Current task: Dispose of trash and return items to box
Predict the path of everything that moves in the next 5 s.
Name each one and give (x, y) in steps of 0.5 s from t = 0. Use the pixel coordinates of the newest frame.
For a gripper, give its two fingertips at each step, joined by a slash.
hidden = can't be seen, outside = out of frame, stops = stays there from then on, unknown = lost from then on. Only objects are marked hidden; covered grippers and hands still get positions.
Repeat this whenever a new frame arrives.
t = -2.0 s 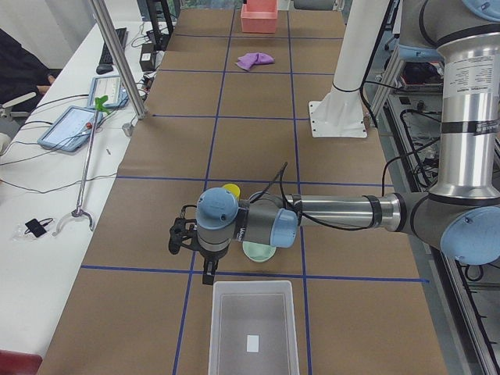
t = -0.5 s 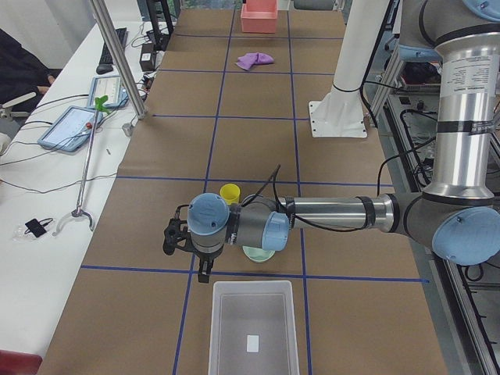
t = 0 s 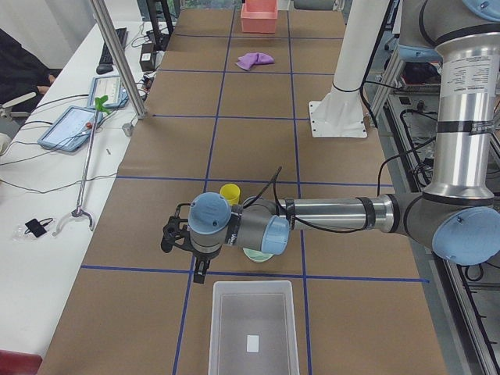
robot's left gripper: (201, 275)/(208, 246) (199, 272)/(206, 243) (205, 245)/(209, 218) (218, 220)/(219, 198) (226, 210)/(226, 189) (231, 210)/(231, 195) (233, 199)/(233, 199) (227, 191)/(227, 190) (219, 184)/(219, 184) (212, 188)/(212, 187) (200, 229)/(200, 228)
robot's right gripper: (243, 5)/outside (243, 6)/(244, 1) (242, 10)/(243, 5) (242, 13)/(243, 8) (242, 16)/(244, 11) (243, 19)/(244, 14) (245, 28)/(244, 22) (249, 42)/(247, 37) (252, 59)/(248, 53) (251, 63)/(248, 59) (249, 59)/(249, 59)

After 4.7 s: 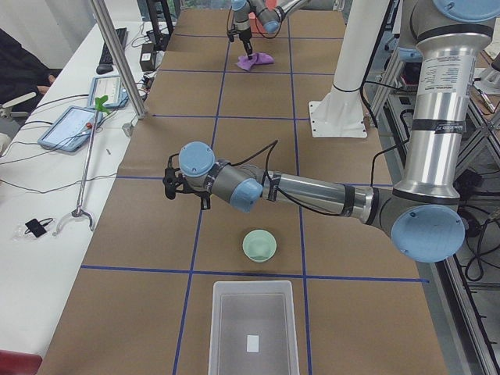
purple cloth: (255, 60) (254, 59) (253, 57) (252, 55) (250, 53) (248, 48) (247, 40) (247, 32) (248, 25) (248, 18) (251, 14)
robot's left gripper: (206, 199)/(206, 198) (201, 255)/(201, 254) (227, 304)/(227, 303) (249, 325)/(250, 324) (257, 323)/(257, 322) (254, 325)/(258, 309) (232, 314)/(242, 284) (214, 275)/(222, 245) (223, 266)/(230, 240) (233, 275)/(239, 251) (239, 274)/(246, 250)
robot's right gripper: (249, 61)/(249, 60) (249, 58)/(249, 58) (247, 53)/(247, 52) (248, 46)/(248, 46) (246, 44)/(246, 44) (245, 38)/(245, 38) (244, 28)/(244, 28) (244, 21)/(244, 21) (245, 14)/(245, 14) (246, 8)/(246, 8) (248, 2)/(248, 2)

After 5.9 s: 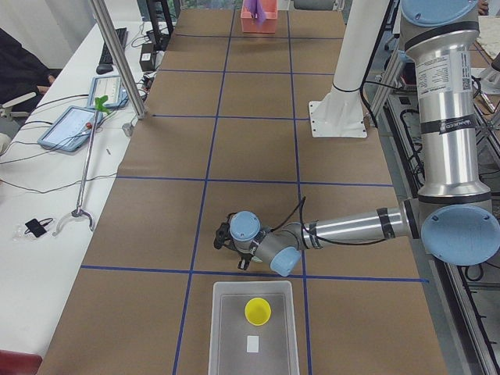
pale green bowl: (259, 245) hidden hidden hidden hidden (246, 297) (249, 317) (253, 350) (257, 361) (259, 364) (262, 366)
robot's left gripper: (248, 261)/(250, 255) (247, 244)/(248, 244) (248, 223)/(248, 223) (242, 226)/(243, 225) (242, 245)/(242, 244) (249, 303)/(248, 302) (252, 348)/(252, 347) outside outside outside outside/(258, 371)

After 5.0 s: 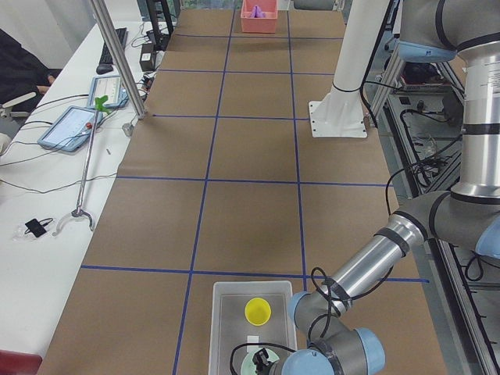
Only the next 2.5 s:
robot's left gripper: outside/(259, 372) (228, 368)/(221, 327) (199, 288)/(200, 254) (206, 272)/(209, 241) (210, 265)/(215, 237) (210, 265)/(215, 236)
robot's right gripper: (245, 0)/outside (248, 2)/outside (252, 6)/(254, 1) stops

